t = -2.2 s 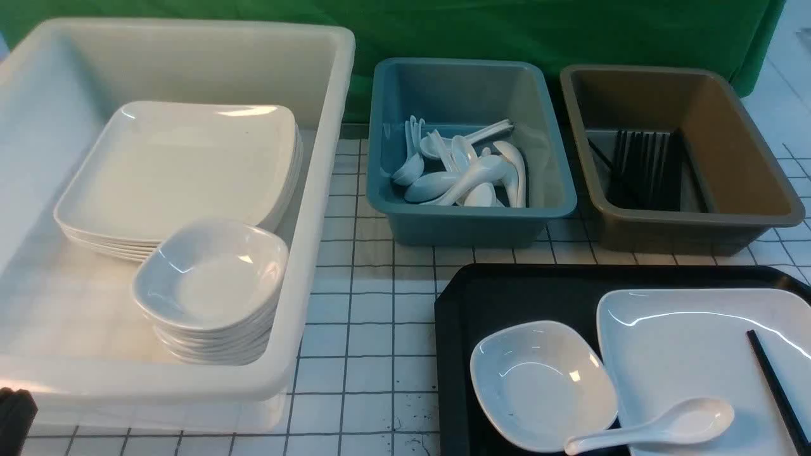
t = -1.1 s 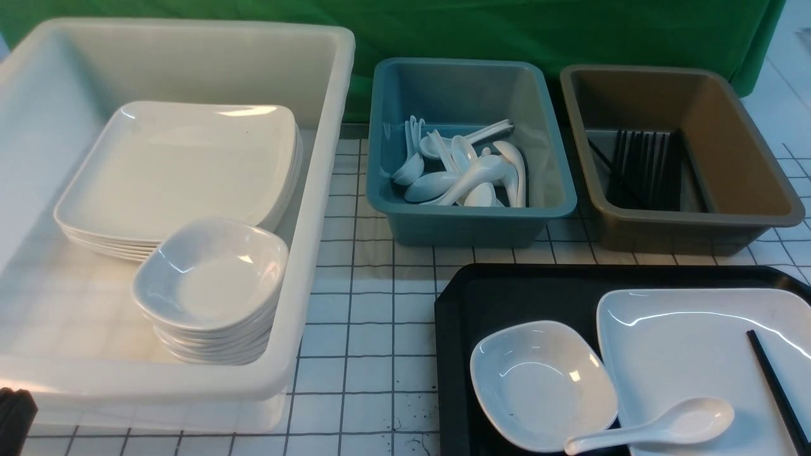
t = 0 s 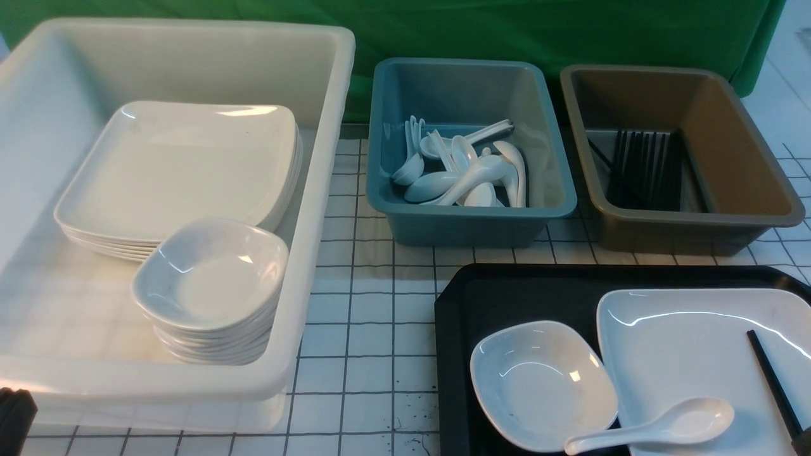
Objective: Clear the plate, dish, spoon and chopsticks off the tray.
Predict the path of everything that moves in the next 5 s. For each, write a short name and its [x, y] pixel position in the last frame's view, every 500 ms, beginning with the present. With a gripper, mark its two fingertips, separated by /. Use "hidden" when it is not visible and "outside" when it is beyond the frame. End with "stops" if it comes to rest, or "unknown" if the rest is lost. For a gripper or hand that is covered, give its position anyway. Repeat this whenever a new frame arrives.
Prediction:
black chopsticks: [784, 400] [784, 400] [784, 400] [784, 400] [784, 400] hidden hidden [768, 111] [681, 166] [666, 170] [667, 170]
robot's right gripper: outside outside outside outside outside outside outside [745, 121]/[762, 126] [726, 143]/[749, 146] outside outside

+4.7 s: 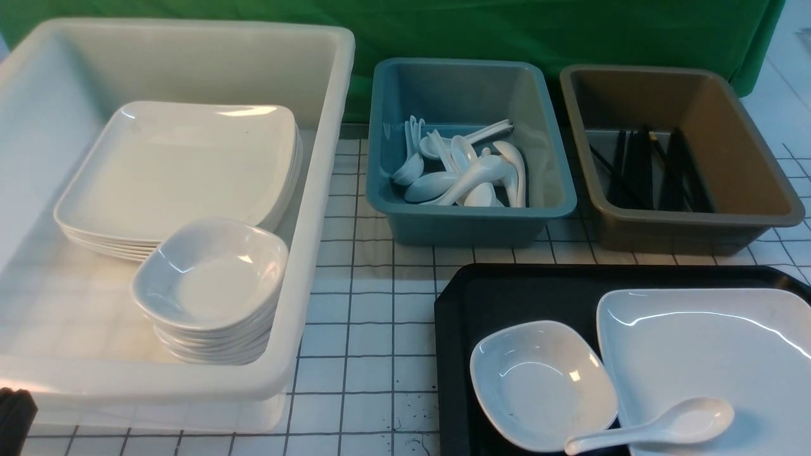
white soup spoon: [661, 427] [661, 427] [661, 427] [661, 427] [661, 427] [661, 427] [657, 424] [651, 418] [644, 413] [611, 284] [456, 73]
small white dish: [544, 385] [544, 385] [544, 385] [544, 385] [544, 385] [544, 385] [542, 391] [539, 401] [536, 410] stops
robot's left gripper: [19, 400]/[24, 400] [15, 397]/[20, 397] outside outside [346, 383]/[349, 383] outside outside [572, 441]/outside [582, 453]/outside [555, 332]/[566, 339] [427, 118]/[437, 117]

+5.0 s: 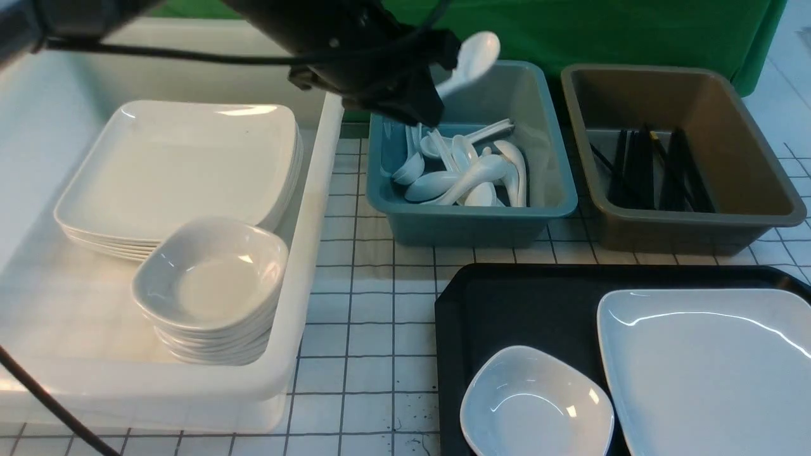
white soup spoon: [456, 73] [460, 114] [465, 154] [466, 170] [466, 170] [466, 170] [466, 170] [466, 170] [466, 170] [466, 170] hidden
small white dish: [536, 410] [536, 410] [536, 410] [536, 410] [536, 410] [536, 410] [536, 410] [536, 410] [535, 405] [530, 379] [527, 366]
robot's left gripper: [427, 118]/[437, 117] [401, 134]/[409, 133] [409, 133]/[440, 127] [421, 139]/[439, 137] [391, 291]/[392, 292] [359, 399]/[365, 400] [450, 433]/outside [471, 402]/[516, 421] [492, 437]/[534, 453] [496, 342]/[528, 366] [513, 295]/[544, 321]

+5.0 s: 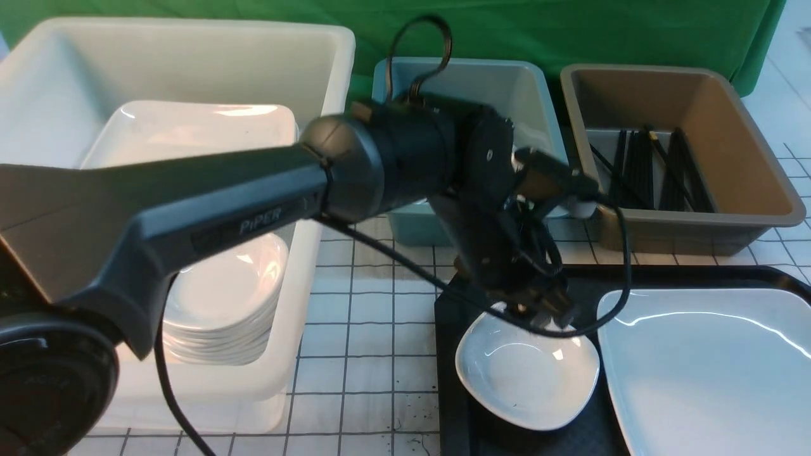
small white dish: [527, 366] [527, 366] [530, 377] [516, 346] [423, 86] [151, 191] [172, 241] [195, 266] [209, 270] stops
robot's left gripper: [513, 295]/[544, 321] [488, 297]/[513, 326] [492, 324]/[511, 346] [506, 289]/[508, 292] [369, 12]/[372, 13] [90, 167]/[93, 166] [111, 226]/[113, 225] [118, 263]/[139, 252] [204, 177]/[225, 155] [508, 369]/[509, 369] outside

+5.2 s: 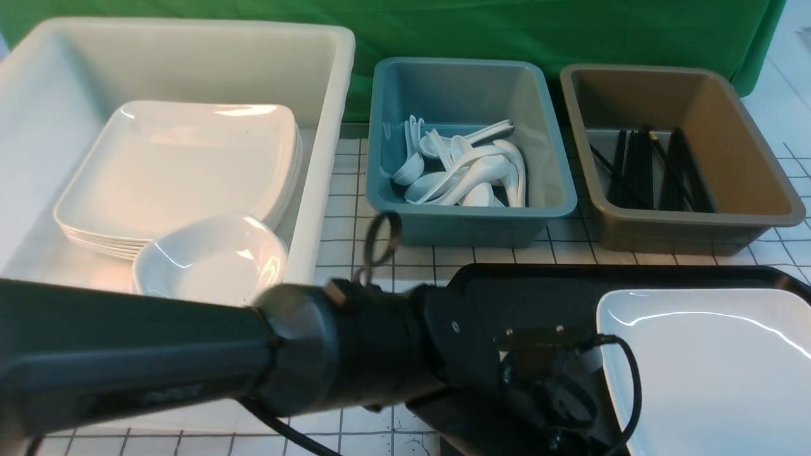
robot's left gripper: outside outside outside outside outside outside outside outside outside outside [675, 443]/[735, 444]

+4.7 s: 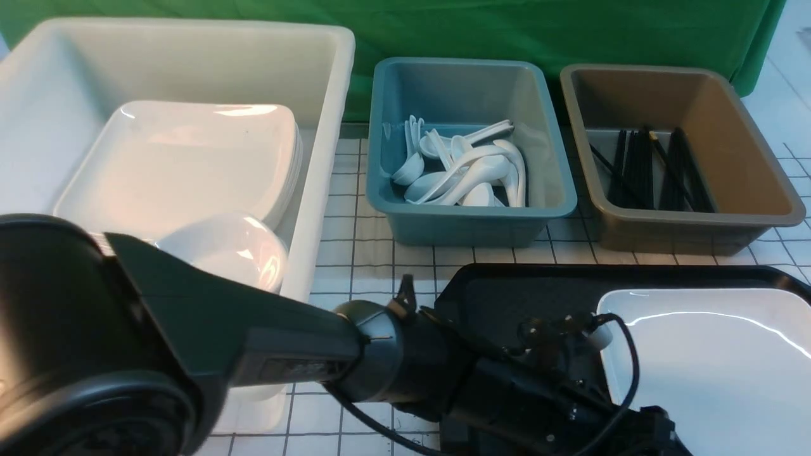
large white square plate: [725, 383] [738, 366] [766, 356] [753, 306] [490, 122] [236, 60] [125, 103] [155, 144] [177, 165] stops
robot's left gripper: outside [691, 419]/[751, 423] [694, 421]/[701, 421] [668, 273]/[671, 272] [429, 37]/[431, 36] outside [18, 101]/[19, 99] [54, 140]/[66, 126] [9, 200]/[54, 165] [53, 141]/[54, 140] [120, 214]/[120, 214]

